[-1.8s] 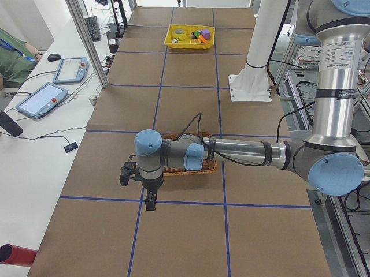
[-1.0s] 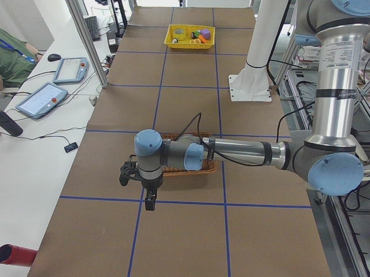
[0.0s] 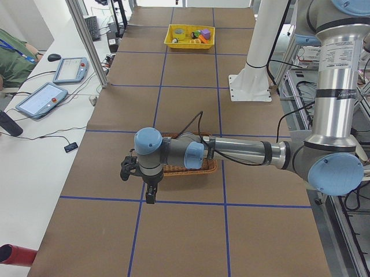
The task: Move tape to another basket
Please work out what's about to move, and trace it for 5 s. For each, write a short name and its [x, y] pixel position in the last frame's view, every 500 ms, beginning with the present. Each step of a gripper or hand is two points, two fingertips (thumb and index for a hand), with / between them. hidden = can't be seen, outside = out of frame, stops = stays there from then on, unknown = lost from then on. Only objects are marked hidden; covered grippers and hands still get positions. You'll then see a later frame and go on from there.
robot's left gripper: [153, 201]/[157, 181] [153, 194]/[157, 174] [154, 195]/[158, 175] [154, 196]/[158, 176] [154, 198]/[158, 178] [153, 201]/[157, 181] stops
robot's right gripper: [178, 9]/[176, 5] [175, 15]/[171, 10] [177, 23]/[173, 19] [178, 28]/[174, 25] [179, 32]/[175, 29] [179, 34]/[175, 31] [179, 34]/[176, 32] stops

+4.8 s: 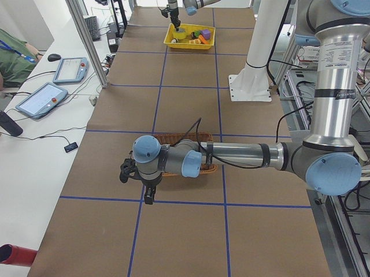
yellow tape roll: [179, 33] [177, 31] [174, 29] [176, 32] [177, 34] [180, 33] [184, 31] [191, 30] [197, 31] [200, 32] [201, 33]
robot's left gripper: [152, 200]/[156, 180] [148, 197]/[153, 177] [141, 191]/[148, 172] [134, 171]/[140, 153] [138, 137]/[138, 119] [148, 105]/[143, 88] [162, 76]/[156, 60] [176, 52]/[171, 36] [186, 42]/[182, 26] [192, 41]/[188, 26] [198, 41]/[193, 27]
robot's right gripper: [178, 35]/[177, 34] [177, 33]/[176, 33] [173, 30]/[172, 29] [172, 34]/[172, 34] [174, 37]/[174, 37] [178, 35]/[178, 37] [182, 33]/[182, 35] [189, 35]/[189, 37] [195, 37]/[195, 40] [198, 38]/[197, 41] [197, 39]/[197, 42]

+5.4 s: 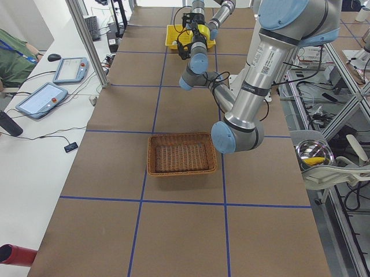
yellow tape roll: [201, 34] [201, 35] [201, 36] [201, 36] [202, 36] [203, 38] [192, 47] [180, 57] [168, 67] [166, 90] [167, 116]
robot's left gripper: [200, 39]/[196, 25] [201, 39]/[197, 25] [201, 38]/[197, 26] [201, 38]/[197, 26] [201, 37]/[198, 27] [201, 34]/[200, 30] [201, 34]/[200, 30] [187, 39]/[186, 35] [169, 52]/[169, 48] [164, 91]/[164, 88] [167, 122]/[168, 119]
robot's right gripper: [197, 40]/[196, 43] [198, 41]/[197, 44] [198, 42]/[198, 45] [198, 42]/[198, 45] [198, 42]/[198, 45] [199, 38]/[198, 46] [196, 32]/[195, 44] [180, 28]/[178, 37] [163, 26]/[161, 30] [159, 28]/[157, 26] [162, 29]/[159, 25]

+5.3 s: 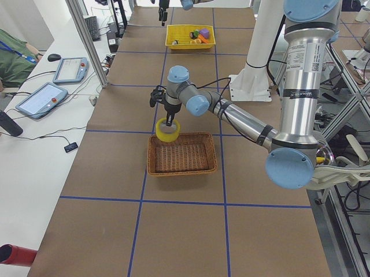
yellow tape roll: [168, 130] [171, 140] [175, 149] [176, 151] [177, 152] stops
person's right-side hand: [42, 55]/[39, 60] [42, 55]/[39, 60] [42, 55]/[39, 60] [32, 39]/[30, 42] [21, 24]/[22, 23] [11, 9]/[13, 5] [13, 14]/[16, 12] [17, 23]/[21, 22] [23, 33]/[27, 33] [29, 43]/[34, 44] [32, 48]/[37, 50]
robot's left gripper: [170, 129]/[171, 126] [176, 140]/[177, 137] [177, 147]/[178, 144] [173, 150]/[176, 138] [163, 154]/[166, 140] [153, 186]/[158, 169] [153, 213]/[160, 192] [156, 219]/[162, 198] [158, 212]/[160, 191] stops
robot's right gripper: [164, 29]/[162, 24] [167, 28]/[164, 23] [169, 27]/[167, 22] [169, 18]/[168, 13] [175, 12]/[173, 7] [181, 11]/[180, 7] [182, 11]/[181, 7] [182, 12]/[181, 7] stops

